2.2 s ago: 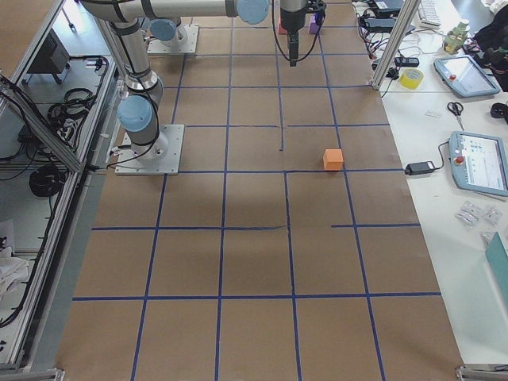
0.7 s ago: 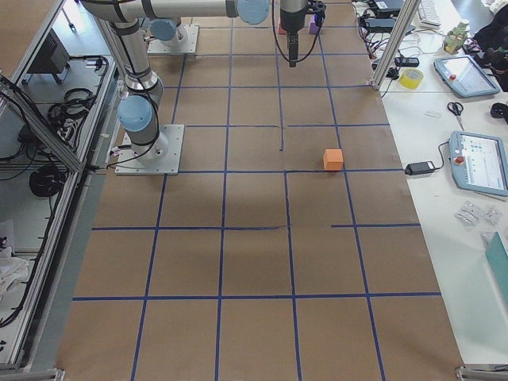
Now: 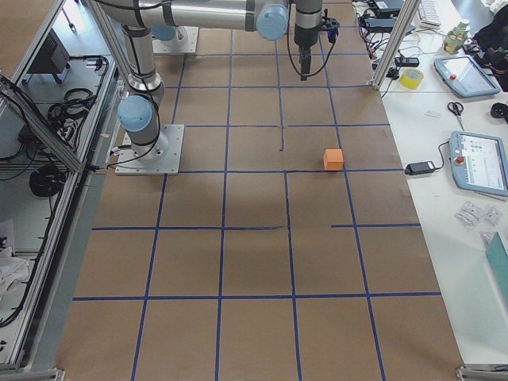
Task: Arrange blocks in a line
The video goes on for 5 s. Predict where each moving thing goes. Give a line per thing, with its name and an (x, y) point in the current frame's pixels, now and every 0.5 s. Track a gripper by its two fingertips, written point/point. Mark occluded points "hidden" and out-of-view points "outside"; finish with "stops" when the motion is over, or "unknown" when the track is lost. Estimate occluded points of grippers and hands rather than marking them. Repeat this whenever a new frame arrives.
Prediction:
orange block: (333, 160) (333, 160) (333, 160) (333, 160) (333, 155) (328, 124) (324, 92) (321, 73) stops
robot's right gripper: (303, 66)/(304, 82) (334, 108)/(335, 124) (341, 138)/(344, 156) (336, 147)/(340, 165) (334, 152)/(337, 165) (336, 127)/(339, 137) (325, 79)/(327, 87) (321, 67)/(323, 74) (320, 68)/(321, 76) (320, 66)/(322, 78) (323, 56)/(326, 69)

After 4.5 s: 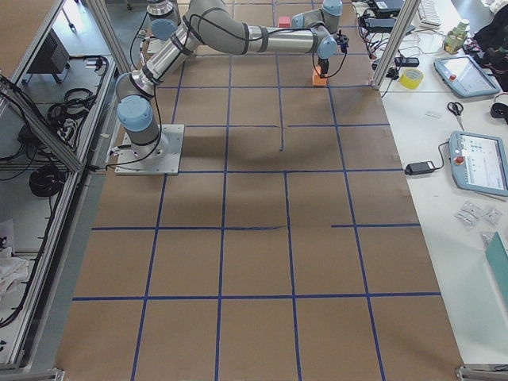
orange block: (320, 76) (320, 76) (320, 76) (320, 76) (320, 76) (320, 76) (320, 76) (320, 76) (321, 67) (322, 51) (324, 36)
robot's left gripper: outside outside outside outside/(307, 3) (321, 21)/(323, 30) (323, 46)/(326, 56) (322, 59)/(326, 69) (320, 68)/(324, 77) (322, 72)/(326, 80) (325, 67)/(327, 73) (328, 40)/(330, 45)
robot's right gripper: (320, 66)/(322, 78) (323, 55)/(326, 68) (317, 38)/(321, 52) (287, 36)/(290, 51) (286, 28)/(289, 44) (283, 31)/(285, 47) (281, 34)/(282, 49) (275, 36)/(276, 52) (280, 35)/(281, 51) stops

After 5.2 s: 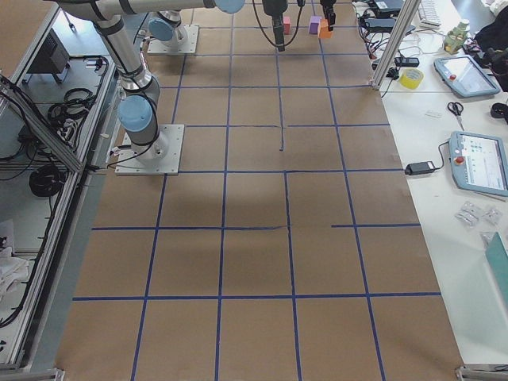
orange block: (325, 29) (316, 20) (308, 13) (305, 15) (303, 17) (300, 21) (300, 23) stops
robot's left gripper: (328, 27)/(330, 32) (321, 13)/(324, 18) (310, 11)/(313, 15) (308, 12)/(310, 17) (306, 15)/(308, 20) (303, 19)/(305, 23) (303, 20)/(304, 25) (302, 21)/(304, 26) (302, 23)/(303, 28) (301, 21)/(303, 28) (300, 15)/(303, 24)

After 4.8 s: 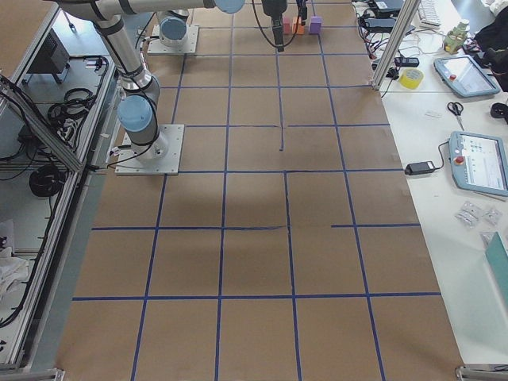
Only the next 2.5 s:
robot's left gripper: (300, 18)/(303, 26) (298, 7)/(300, 15) outside/(294, 4) outside outside outside

